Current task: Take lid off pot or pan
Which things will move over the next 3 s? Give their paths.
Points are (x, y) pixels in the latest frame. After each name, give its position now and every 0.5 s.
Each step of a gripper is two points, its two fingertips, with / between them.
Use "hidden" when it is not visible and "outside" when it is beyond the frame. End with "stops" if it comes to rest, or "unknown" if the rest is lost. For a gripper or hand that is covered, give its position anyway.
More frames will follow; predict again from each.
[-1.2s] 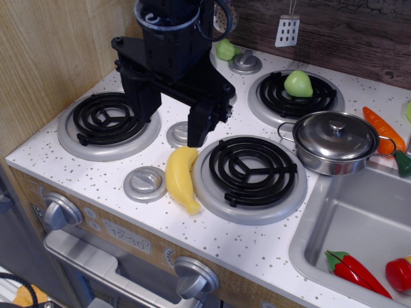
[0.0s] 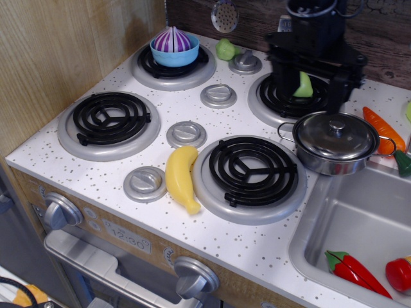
steel pot lid: (336, 136) (336, 136) (336, 136) (323, 135) (302, 134) (278, 137) (247, 159)
black robot gripper: (286, 99)/(334, 114) (303, 111)/(342, 122) (321, 122)/(351, 130) (317, 124)/(340, 132) (298, 121)/(317, 130) (276, 124)/(291, 133) (245, 148)/(259, 156)

